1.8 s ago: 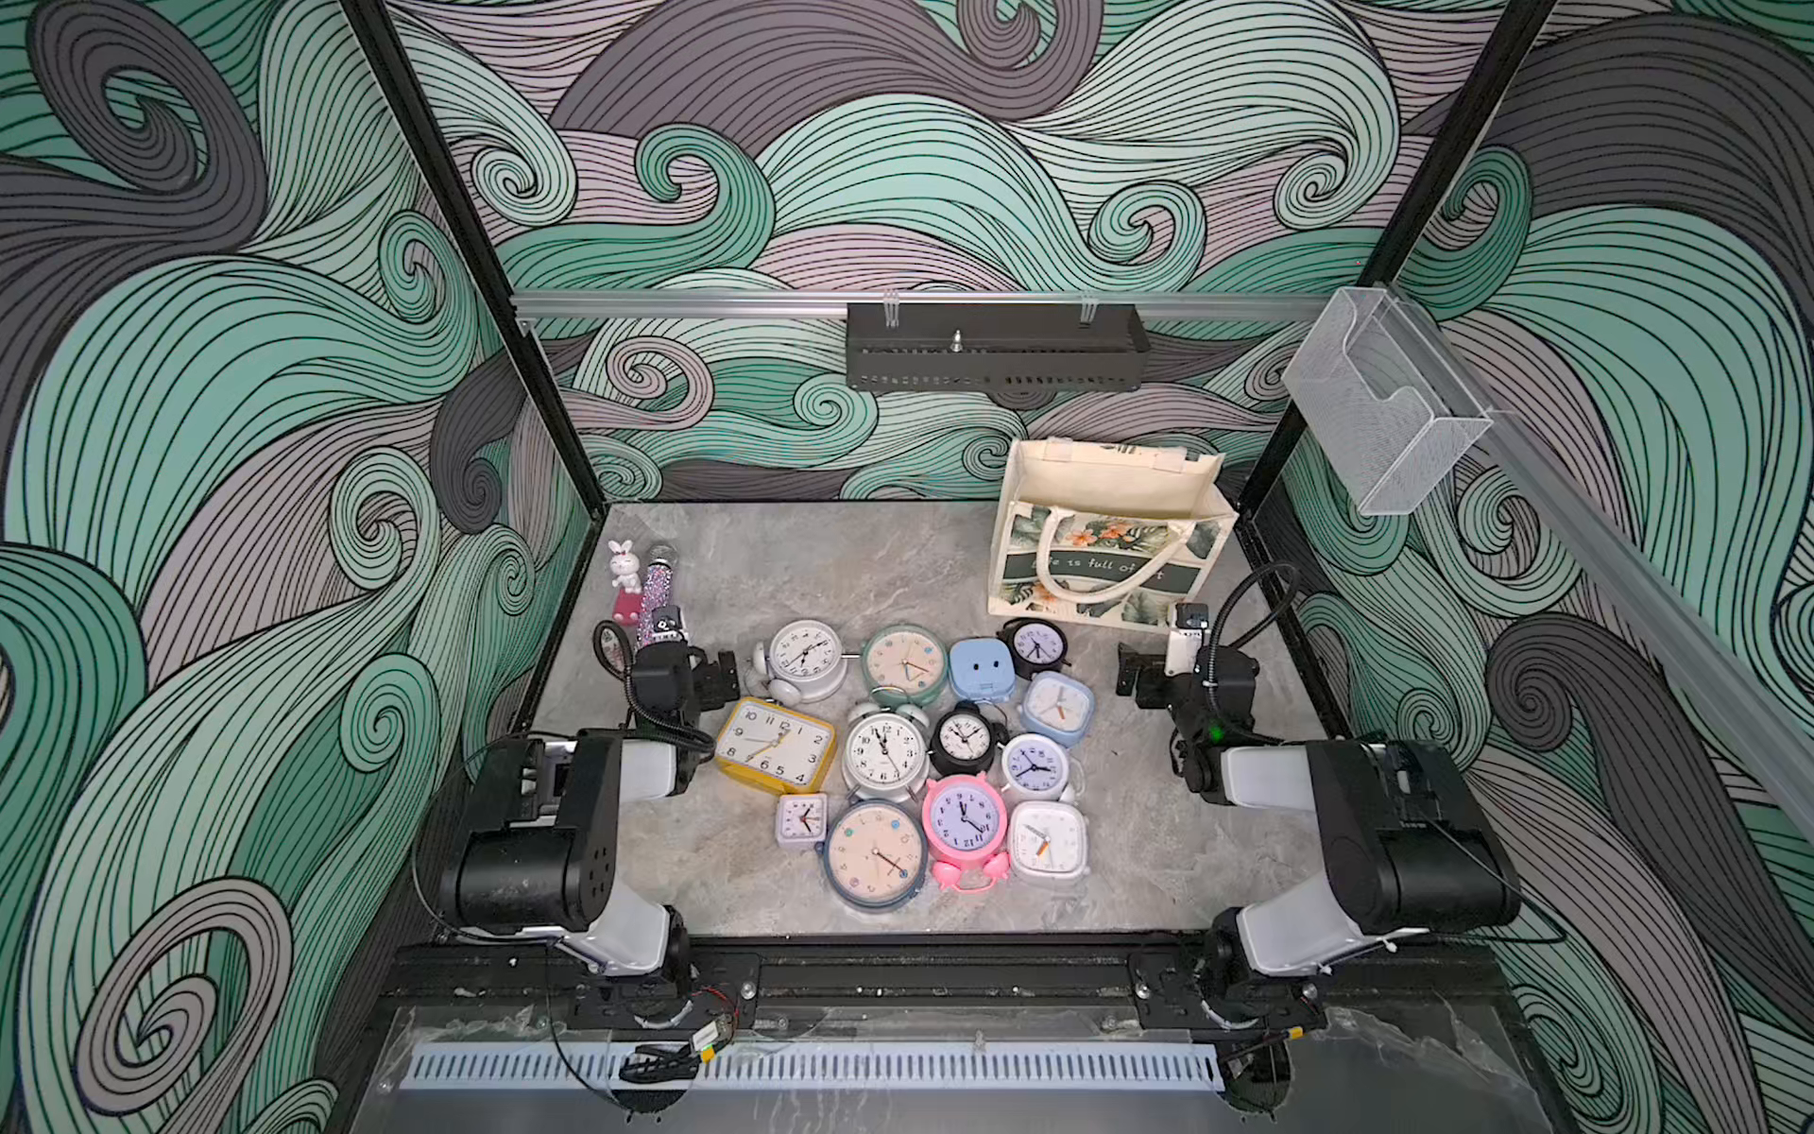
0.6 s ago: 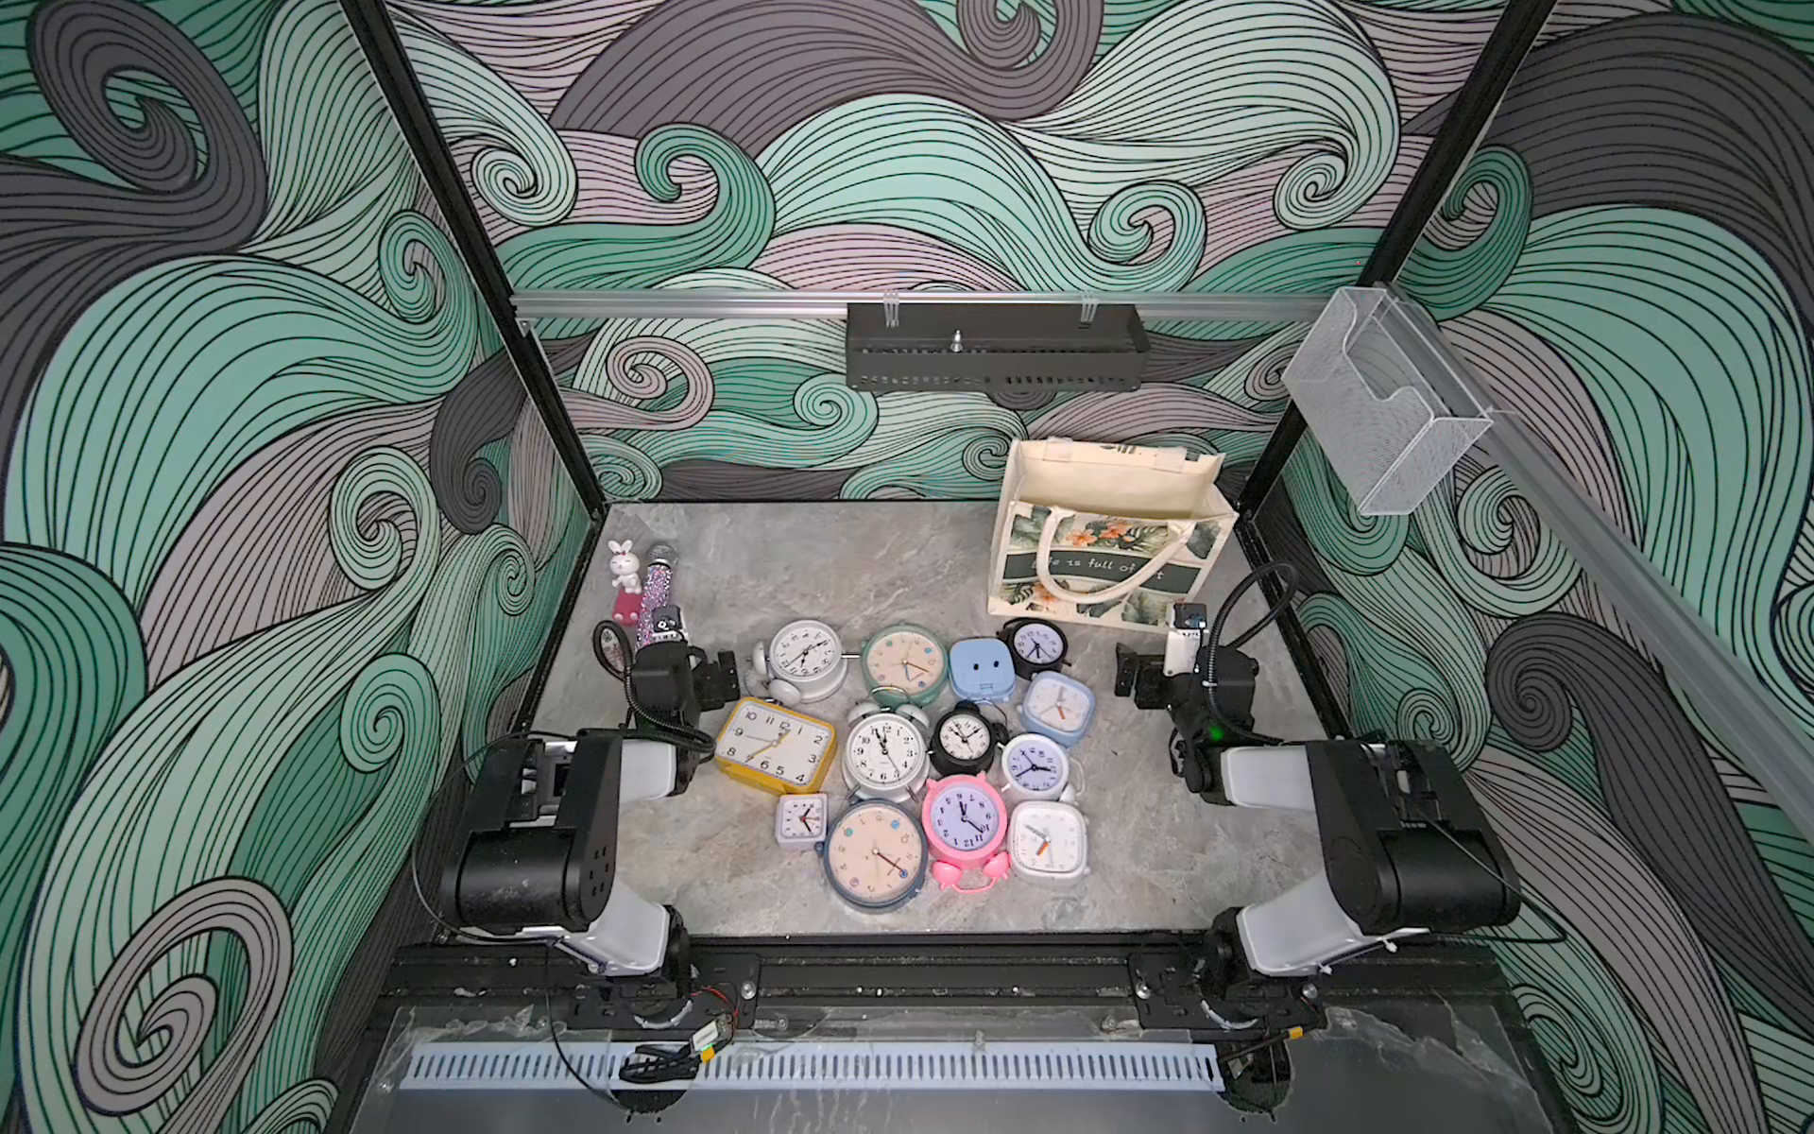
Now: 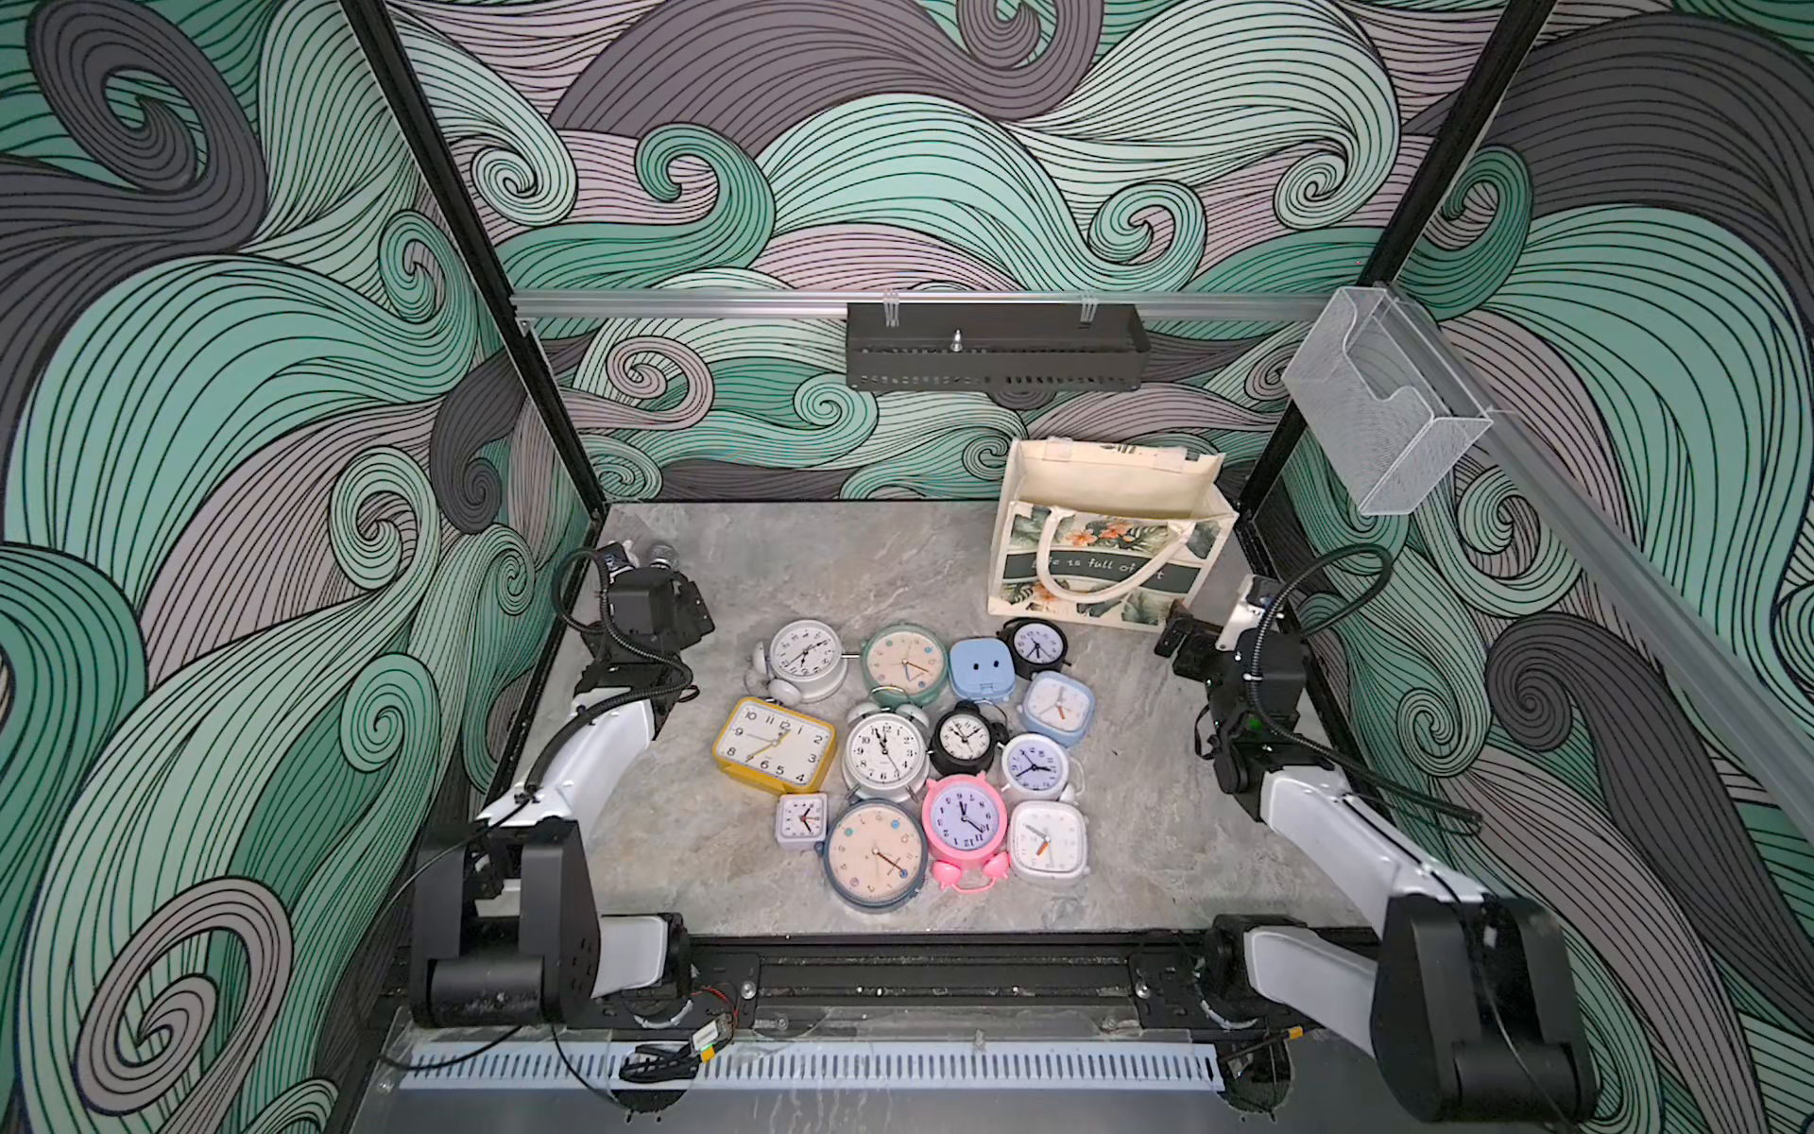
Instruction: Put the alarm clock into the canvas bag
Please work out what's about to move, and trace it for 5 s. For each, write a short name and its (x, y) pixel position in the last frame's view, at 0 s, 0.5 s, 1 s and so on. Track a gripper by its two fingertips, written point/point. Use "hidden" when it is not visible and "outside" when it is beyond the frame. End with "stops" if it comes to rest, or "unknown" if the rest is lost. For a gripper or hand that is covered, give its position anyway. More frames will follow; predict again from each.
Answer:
white twin-bell alarm clock: (805, 658) (805, 658) (805, 658) (805, 658) (805, 658) (803, 652) (795, 642) (793, 624) (812, 587) (837, 593) (843, 595)
robot's left gripper: (612, 627)/(681, 596) (650, 679)/(709, 643) (722, 692)/(745, 675) (730, 705)/(752, 688) (738, 702)/(756, 688) (753, 691)/(758, 687) (752, 667)/(755, 665) (750, 640)/(751, 638) (775, 593)/(777, 591) (801, 599)/(804, 597) (806, 602)/(808, 599)
robot's right gripper: (1174, 604)/(1247, 626) (1199, 594)/(1256, 641) (1082, 680)/(1150, 695) (1047, 687)/(1112, 694) (1032, 684)/(1093, 689) (1023, 680)/(1084, 684) (1011, 672)/(1071, 670) (990, 658)/(1049, 651) (906, 672)/(962, 625) (836, 669)/(879, 604) (832, 641)/(865, 591)

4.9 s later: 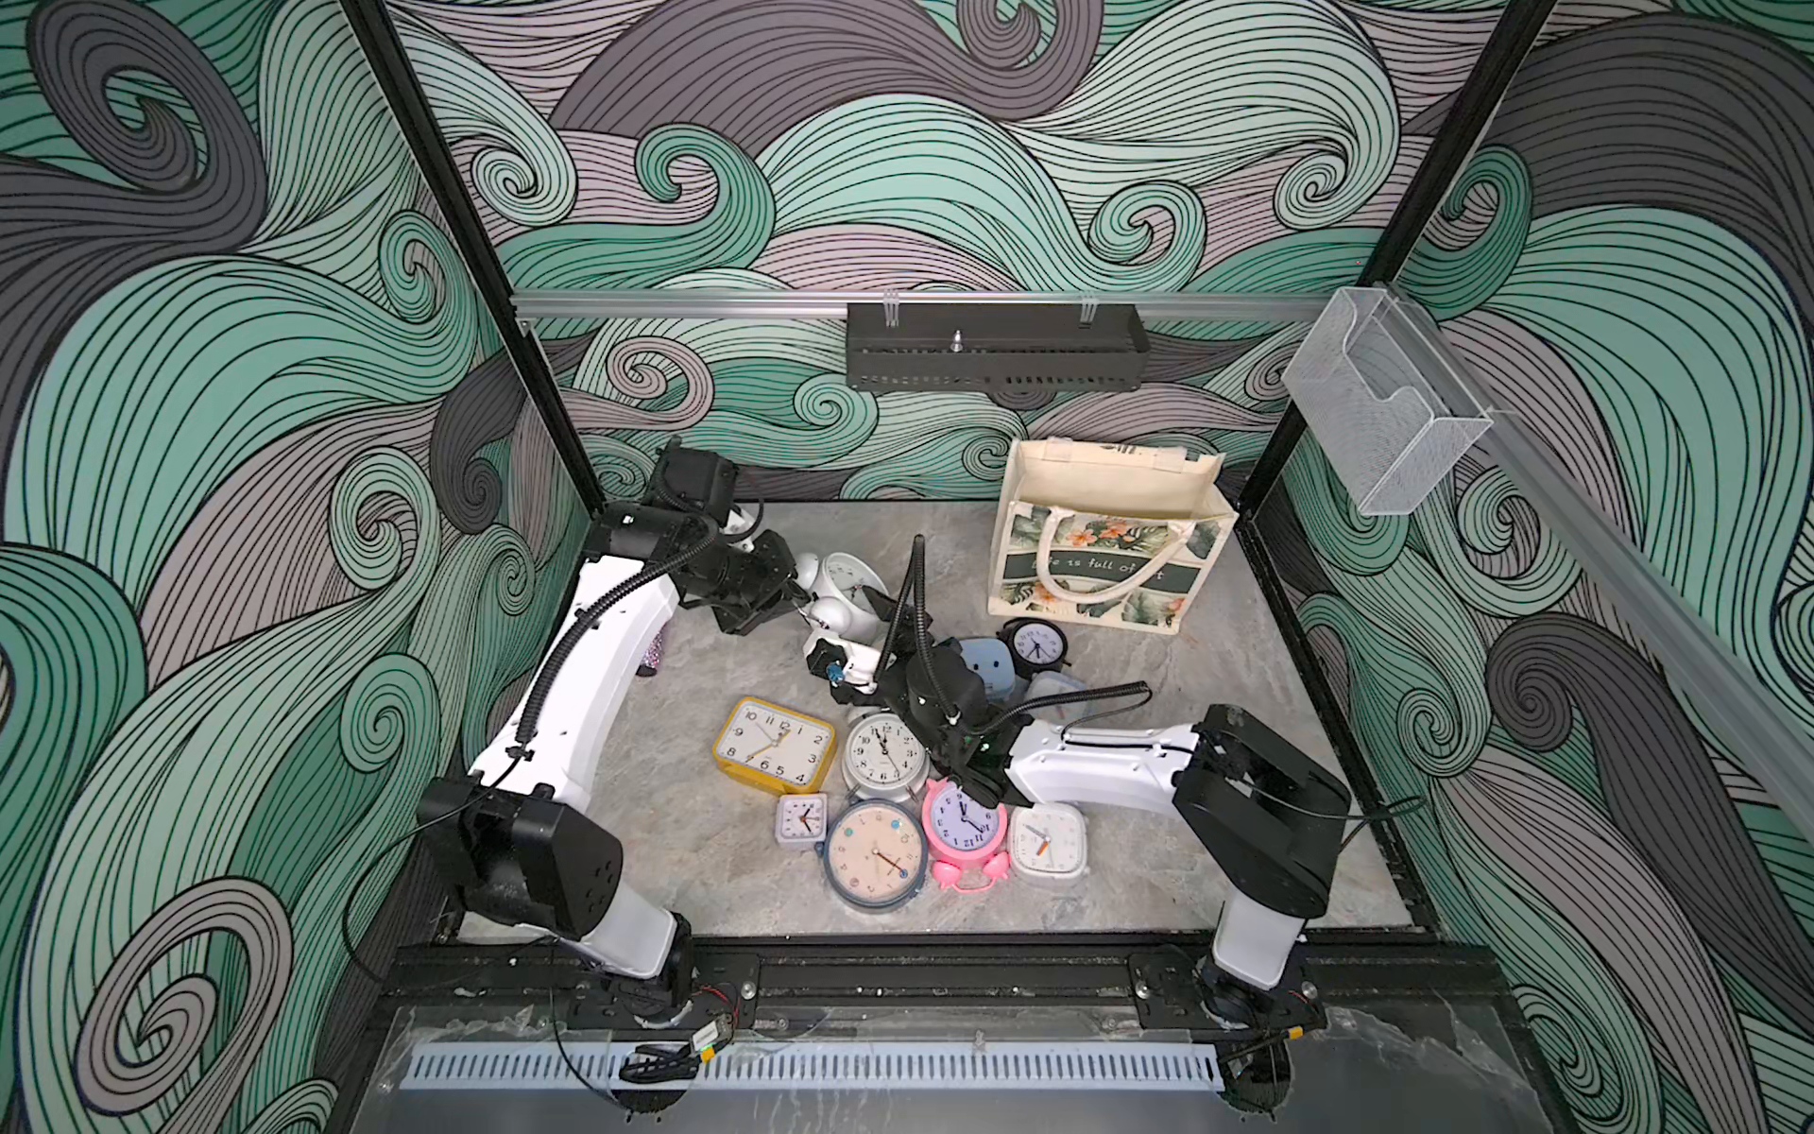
white twin-bell alarm clock: (842, 595) (847, 595) (853, 595) (861, 576) (870, 539) hidden (1131, 434) (1133, 469) (1137, 493) (1131, 507) (1168, 505)
robot's left gripper: (806, 602)/(808, 600) (809, 607)/(811, 605) (813, 608)/(815, 605) (799, 623)/(832, 588) (750, 568)/(811, 527) (765, 614)/(828, 586) (788, 639)/(849, 615) (790, 647)/(851, 623) stops
robot's right gripper: (829, 643)/(865, 589) (838, 632)/(864, 591) (841, 622)/(863, 590) (854, 610)/(878, 580) (879, 541)/(912, 508) (1012, 451)/(1057, 430) (1114, 441)/(1160, 438) (1106, 458)/(1147, 462) (1114, 475)/(1152, 484) (1113, 490)/(1146, 506) (1149, 484)/(1187, 495)

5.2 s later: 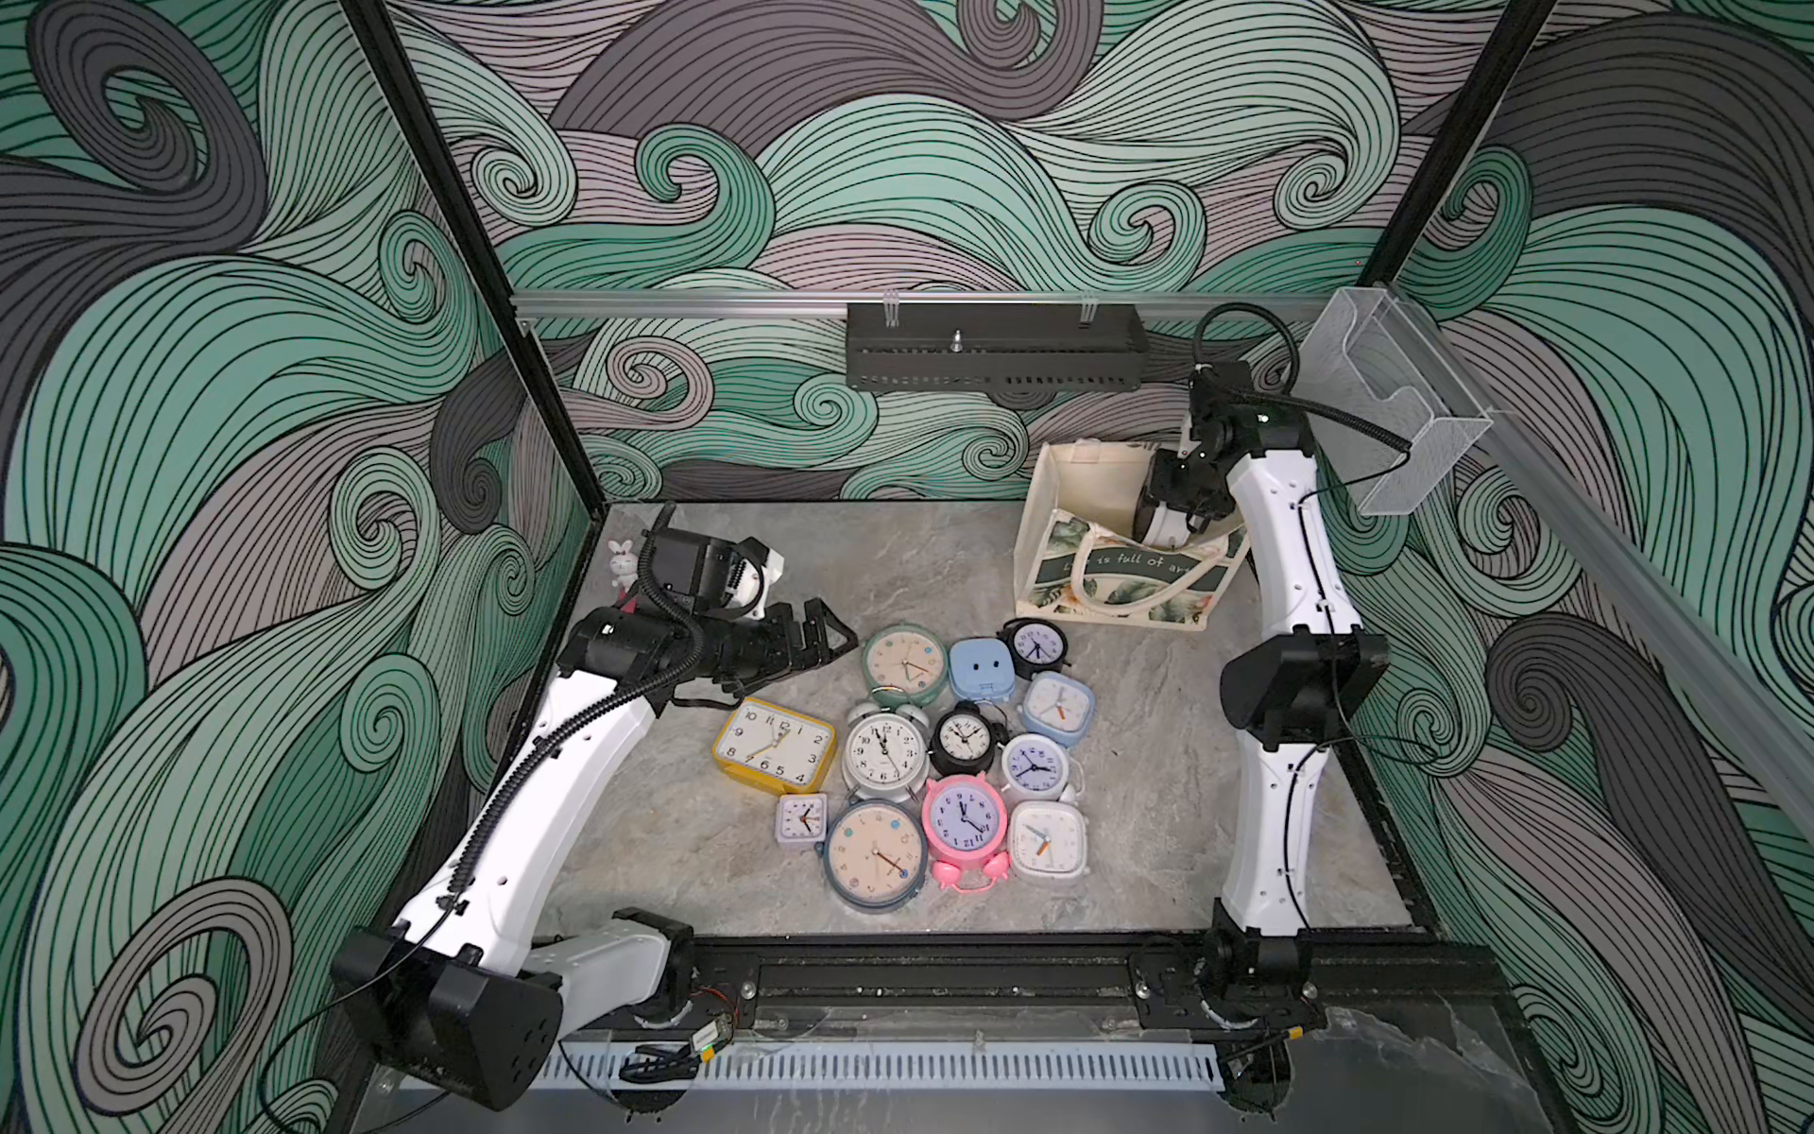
white twin-bell alarm clock: (1171, 516) (1142, 541) (1138, 553) hidden hidden hidden hidden hidden hidden hidden hidden
floral canvas bag: (1131, 533) (1123, 541) (1123, 546) (1147, 552) (1158, 553) (1157, 553) (1156, 557) (1154, 558) (1151, 560) (1152, 569) (1170, 605)
robot's left gripper: (796, 664)/(856, 641) (798, 668)/(858, 646) (797, 668)/(857, 646) (804, 672)/(865, 652) (816, 673)/(876, 656) (814, 671)/(874, 655) (812, 672)/(873, 657) (808, 674)/(869, 662) (805, 689)/(867, 680) (806, 698)/(868, 691) (812, 704)/(873, 702)
robot's right gripper: (1151, 497)/(1190, 506) (1114, 527)/(1151, 534) (1111, 546)/(1148, 551) (1132, 563)/(1171, 564) (1153, 566)/(1192, 557) (1137, 575)/(1187, 564) (1110, 555)/(1176, 551) (1170, 501)/(1241, 510) (1253, 514)/(1316, 533) (1249, 546)/(1269, 553) (1283, 601)/(1285, 603)

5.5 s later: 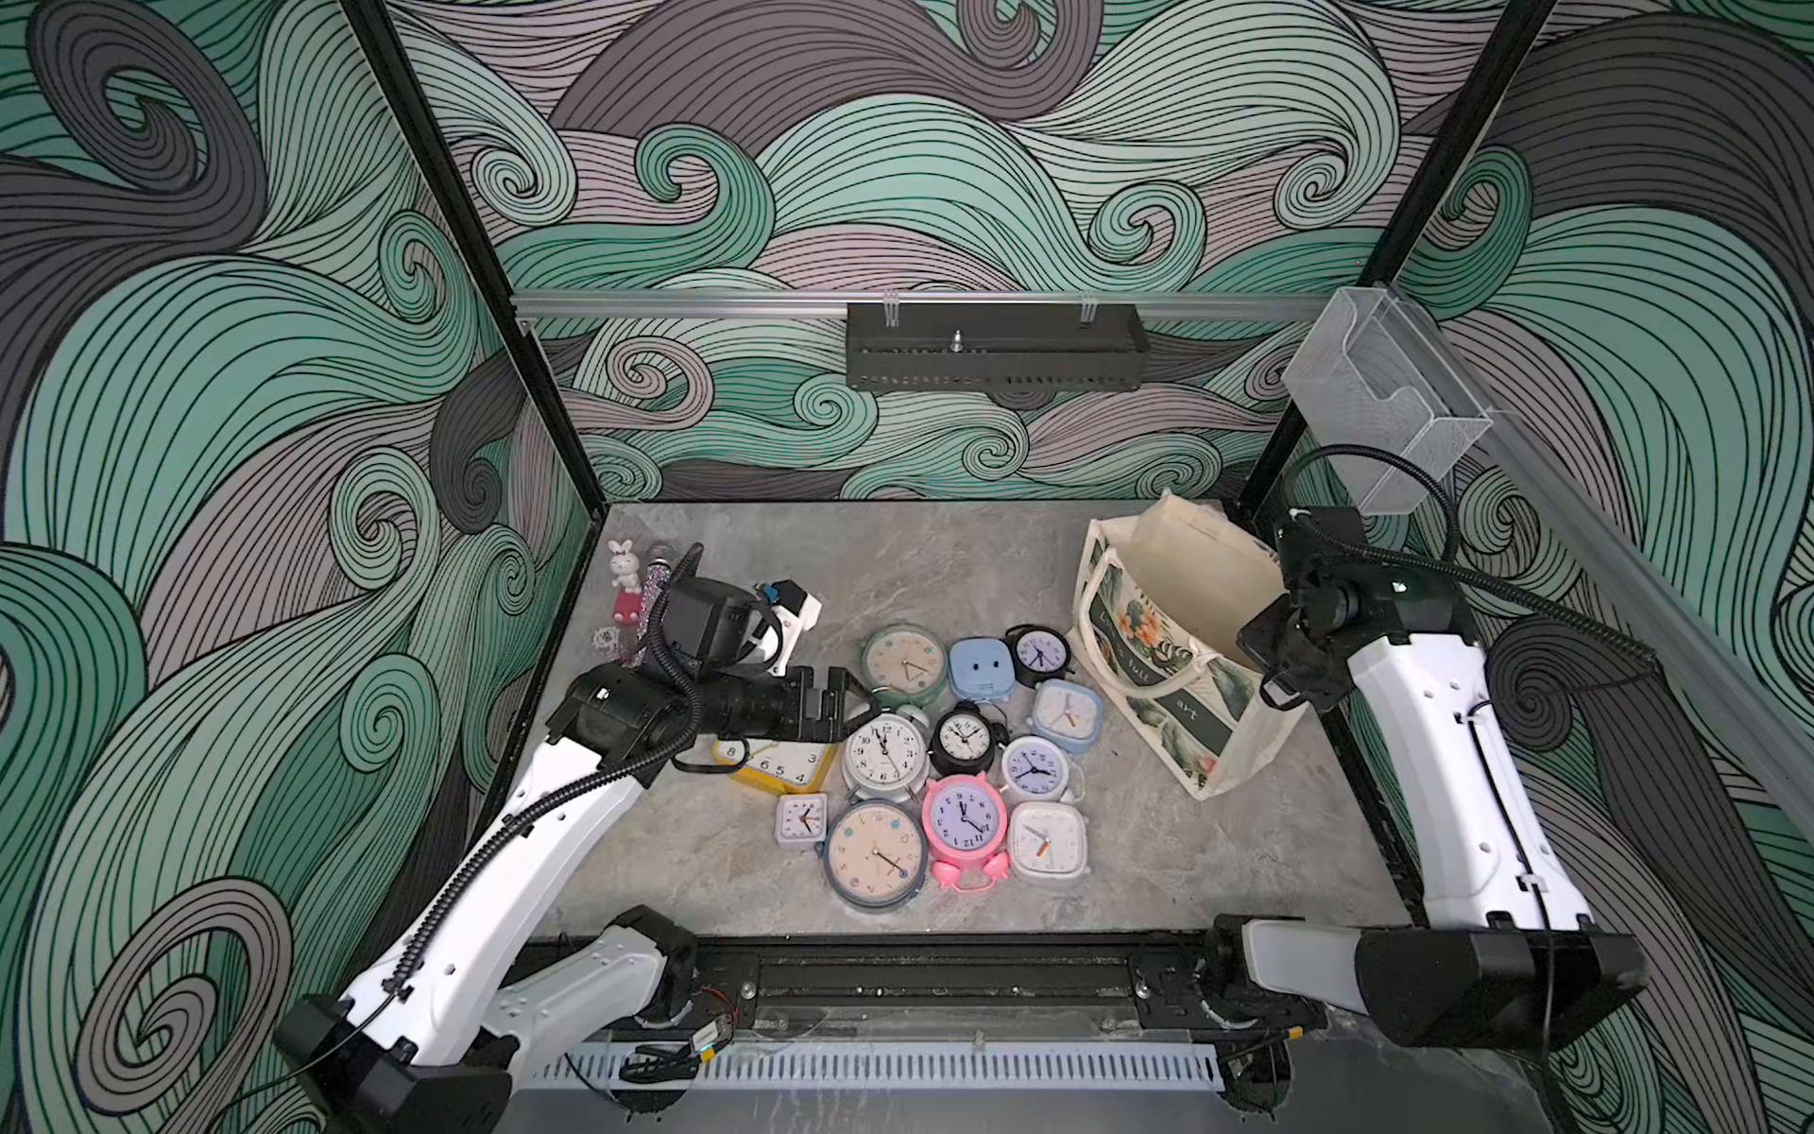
yellow rectangular alarm clock: (774, 746) (774, 746) (774, 746) (774, 746) (774, 746) (779, 746) (802, 712) (819, 683) stops
robot's left gripper: (818, 707)/(880, 708) (821, 698)/(884, 696) (794, 709)/(864, 702) (723, 782)/(798, 756) (758, 811)/(824, 772) (773, 788)/(832, 748) (800, 743)/(853, 706) (837, 719)/(889, 685) (781, 700)/(848, 689) (753, 704)/(819, 716) (762, 690)/(823, 708)
robot's right gripper: (1282, 670)/(1284, 672) (1252, 652)/(1291, 695) (1238, 590)/(1314, 644) (1059, 542)/(1143, 533) (933, 543)/(994, 539) (914, 615)/(971, 608) (929, 678)/(985, 660) (932, 688)/(988, 670) (940, 705)/(995, 686) (929, 732)/(981, 713) (929, 737)/(980, 717)

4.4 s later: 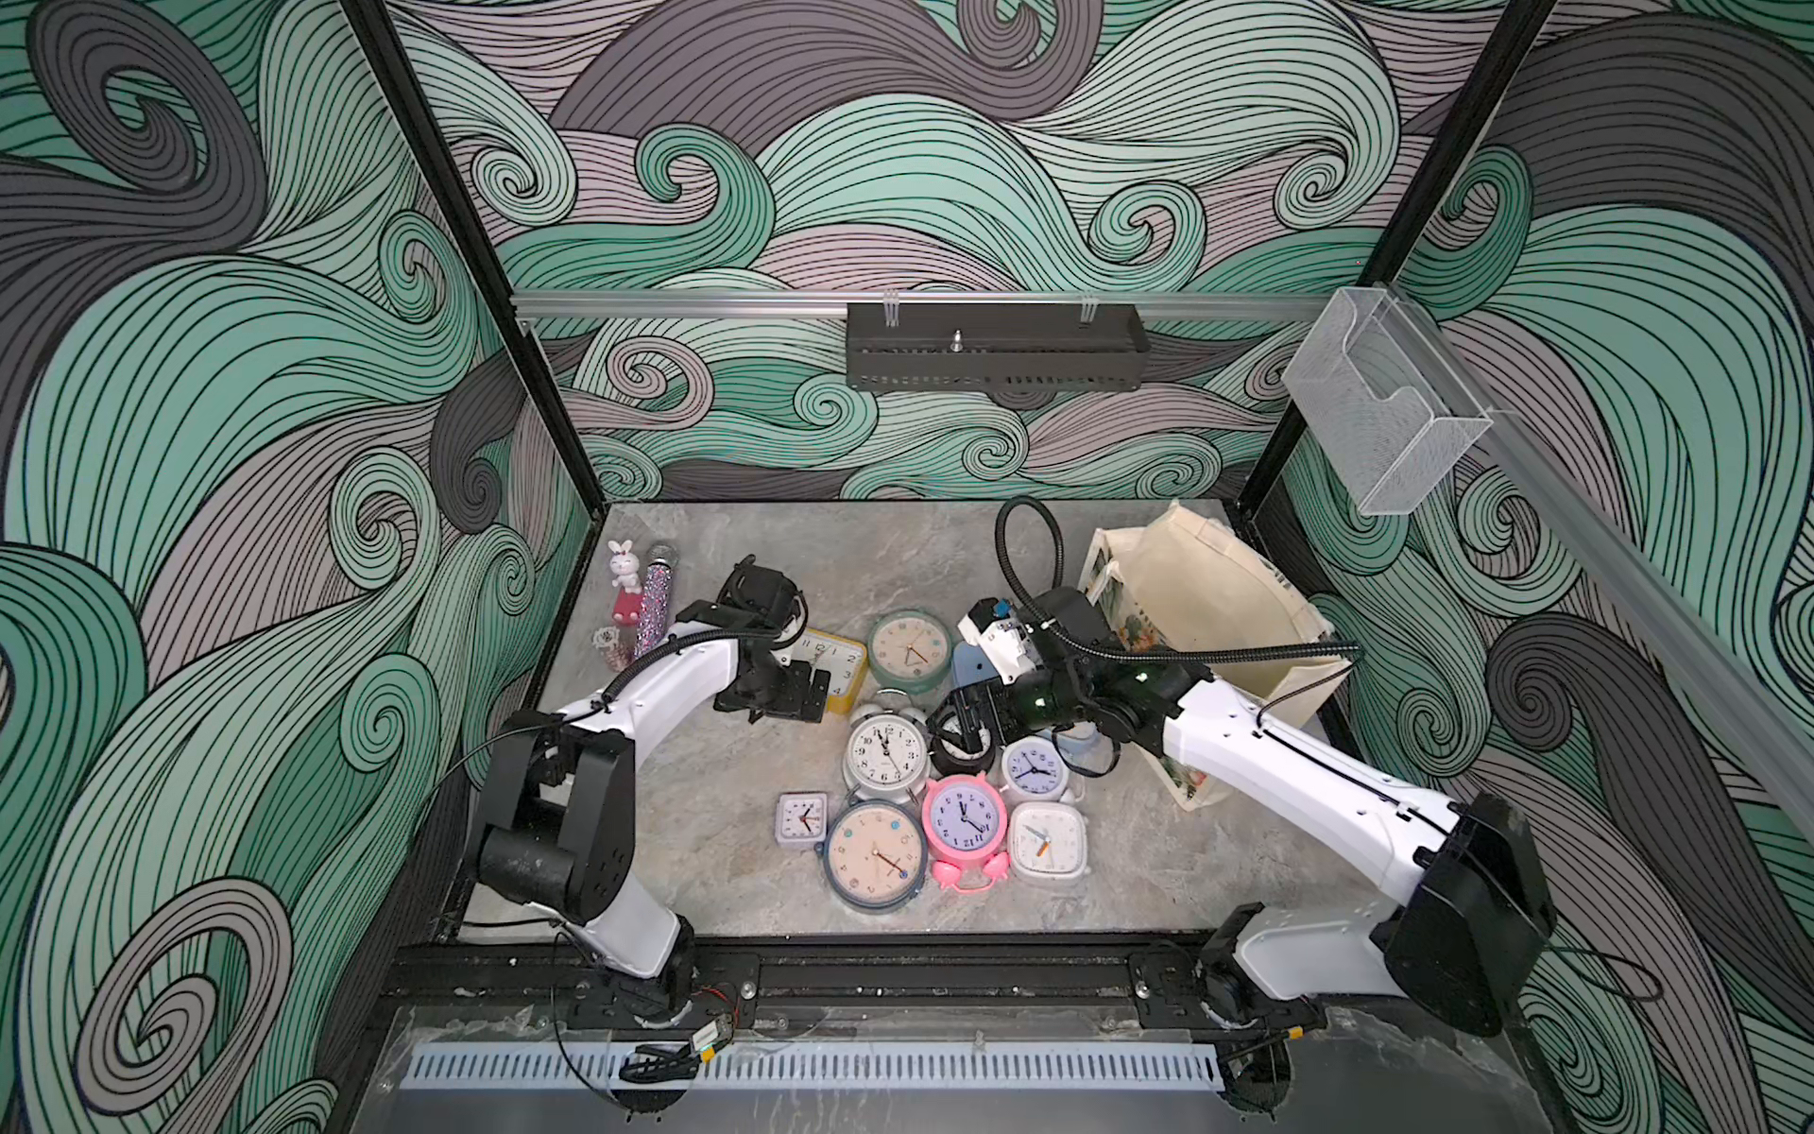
yellow rectangular alarm clock: (816, 672) (816, 672) (818, 666) (817, 658) (809, 650) (815, 628) (828, 610) (837, 610) (845, 610) (933, 576) (1120, 523)
robot's left gripper: (754, 703)/(820, 712) (760, 696)/(822, 713) (765, 692)/(825, 709) (772, 684)/(826, 698) (769, 682)/(824, 694) (752, 664)/(812, 669) (798, 659)/(858, 664) (810, 664)/(869, 666) (809, 662)/(868, 664) (810, 644)/(877, 650) (798, 666)/(864, 681)
robot's right gripper: (929, 726)/(982, 708) (929, 737)/(980, 717) (930, 741)/(982, 721) (930, 745)/(982, 725) (930, 741)/(983, 721) (920, 706)/(974, 689) (879, 617)/(932, 624) (868, 611)/(902, 624) (870, 608)/(890, 618) (907, 587)/(929, 596) (1175, 541)/(1197, 560)

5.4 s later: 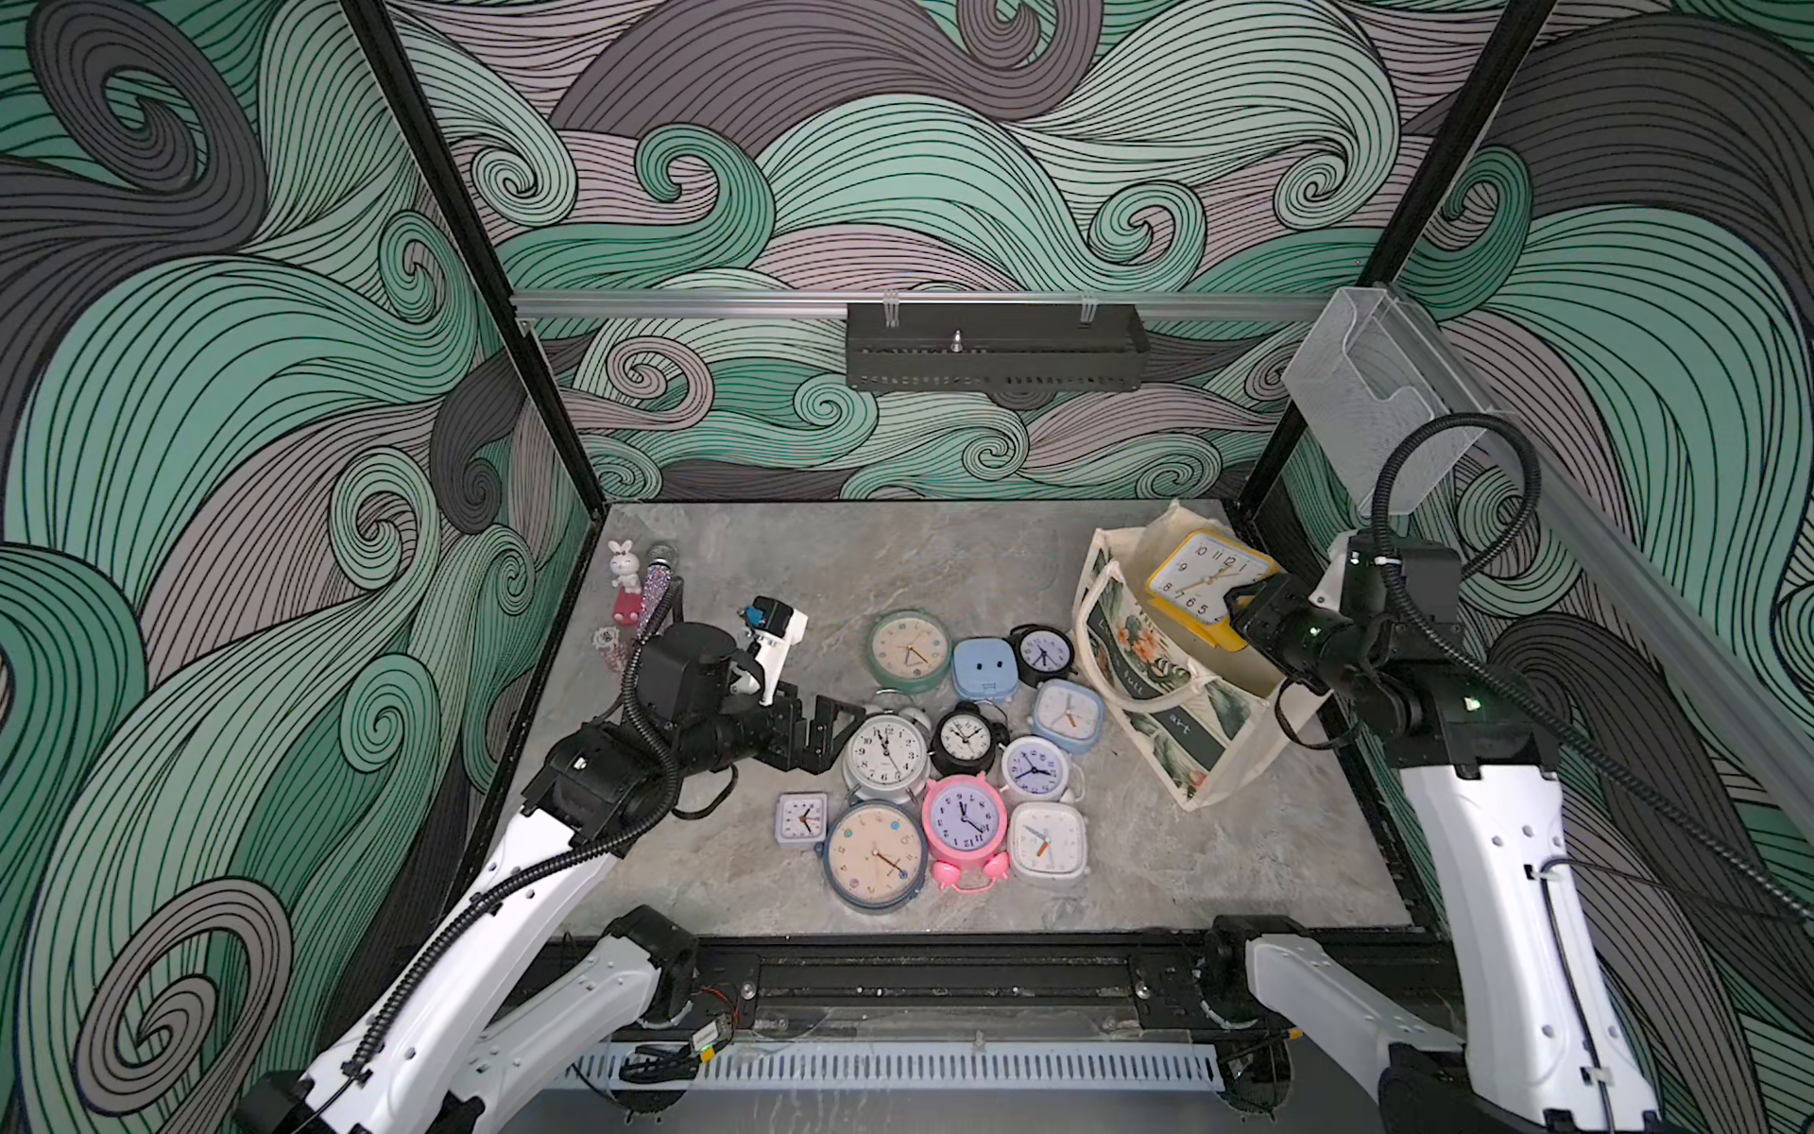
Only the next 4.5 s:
yellow rectangular alarm clock: (1213, 587) (1193, 589) hidden hidden (1196, 624) hidden hidden hidden hidden hidden
robot's left gripper: (799, 693)/(863, 715) (802, 700)/(865, 727) (802, 700)/(866, 728) (801, 699)/(866, 725) (800, 708)/(867, 725) (772, 767)/(846, 765) (747, 825)/(825, 810) (763, 830)/(831, 817) (778, 829)/(827, 819) (777, 765)/(825, 758)
robot's right gripper: (1231, 595)/(1258, 619) (1195, 583)/(1221, 605) (1167, 598)/(1190, 620) (1158, 612)/(1192, 644) (1155, 585)/(1206, 635) (1172, 582)/(1231, 627) (1063, 591)/(1135, 589) (986, 649)/(1049, 623) (971, 661)/(1031, 635) (966, 665)/(1025, 643)

